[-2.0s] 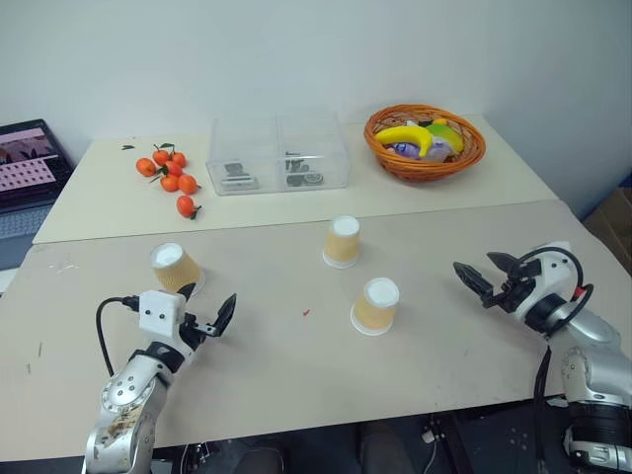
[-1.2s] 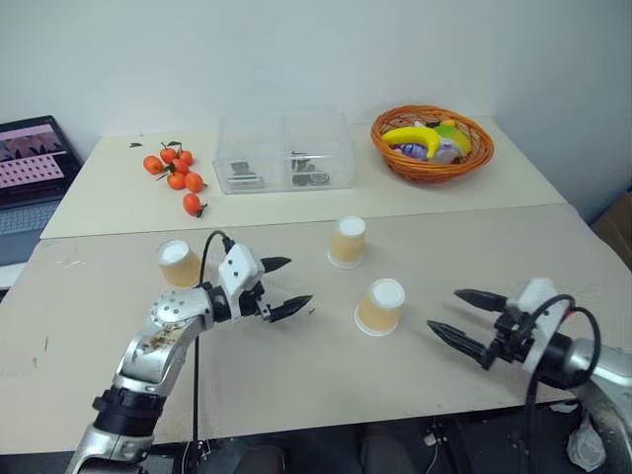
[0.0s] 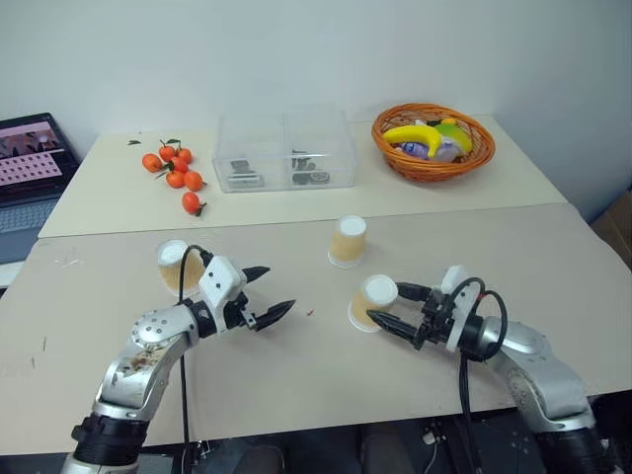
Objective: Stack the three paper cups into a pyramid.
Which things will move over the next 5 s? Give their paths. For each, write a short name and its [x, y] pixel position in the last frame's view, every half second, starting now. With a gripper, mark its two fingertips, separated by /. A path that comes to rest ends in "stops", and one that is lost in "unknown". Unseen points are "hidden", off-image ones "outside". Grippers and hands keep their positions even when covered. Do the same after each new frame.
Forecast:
tan paper cup: [372, 303] [357, 276] [282, 285] [272, 279] [274, 286] stops
tan paper cup: [346, 242] [346, 242] [346, 242] hidden [338, 240] [338, 240] [338, 240] [335, 240] [328, 239] [326, 237] [348, 264]
left gripper: [271, 268]/[296, 300] [238, 301]/[267, 328] [222, 307]/[256, 331] [222, 303]/[255, 326] [226, 295]/[258, 318] [229, 298]/[259, 328] [226, 290]/[256, 321] [222, 273]/[256, 299] [223, 273]/[257, 297] [230, 274]/[266, 298] [224, 282]/[258, 308]
right gripper: [365, 311]/[388, 285] [357, 281]/[375, 267] [284, 292]/[299, 269] [287, 283]/[300, 257] [307, 285]/[318, 255] [351, 271]/[367, 243] [365, 248]/[386, 225] [343, 247]/[362, 223] [325, 243]/[342, 219] [322, 237]/[337, 219] [349, 266]/[358, 242]

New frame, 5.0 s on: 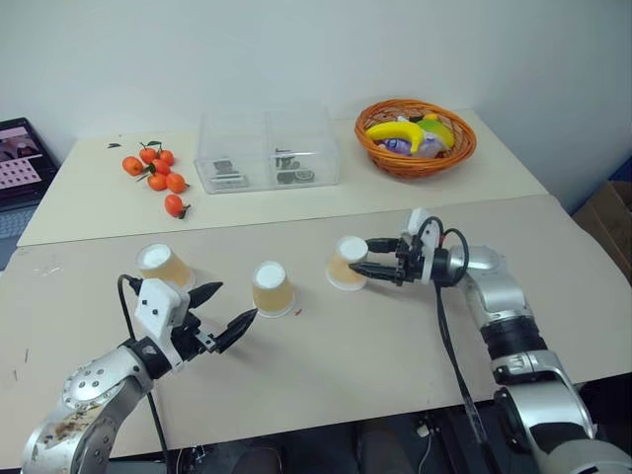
tan paper cup: [348, 264] [317, 288] [317, 285] stops
tan paper cup: [171, 271] [171, 271] [171, 271] [171, 271] [171, 270] [172, 269] [173, 268] [219, 230] [268, 204] [290, 244] [289, 250]
left gripper: [224, 282]/[258, 308] [222, 276]/[258, 300] [221, 273]/[258, 296] [208, 274]/[245, 291] [156, 293]/[195, 294] [153, 269]/[192, 270] [152, 250]/[191, 251] [200, 213]/[240, 220] [252, 180]/[291, 200] [278, 214]/[313, 244] [278, 220]/[311, 250]
right gripper: [349, 266]/[358, 242] [318, 290]/[327, 264] [323, 295]/[335, 261] [358, 288]/[366, 259] [378, 279]/[387, 250] [377, 279]/[389, 250] [379, 277]/[394, 249] [386, 278]/[403, 248] [390, 279]/[409, 250] stops

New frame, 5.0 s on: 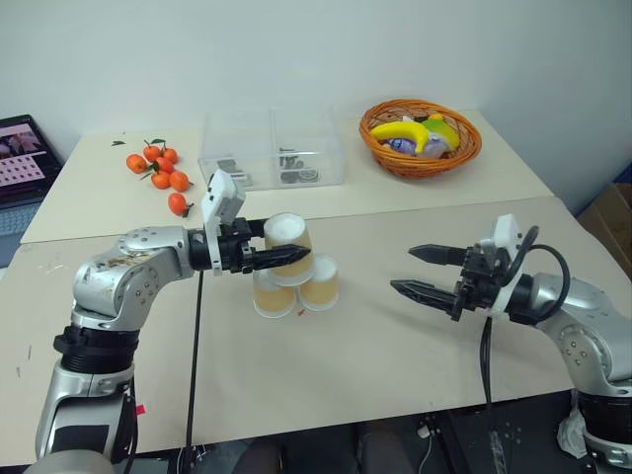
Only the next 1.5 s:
left gripper: [278, 220]/[311, 250] [288, 218]/[315, 255] [275, 185]/[300, 210] [199, 232]/[229, 237]

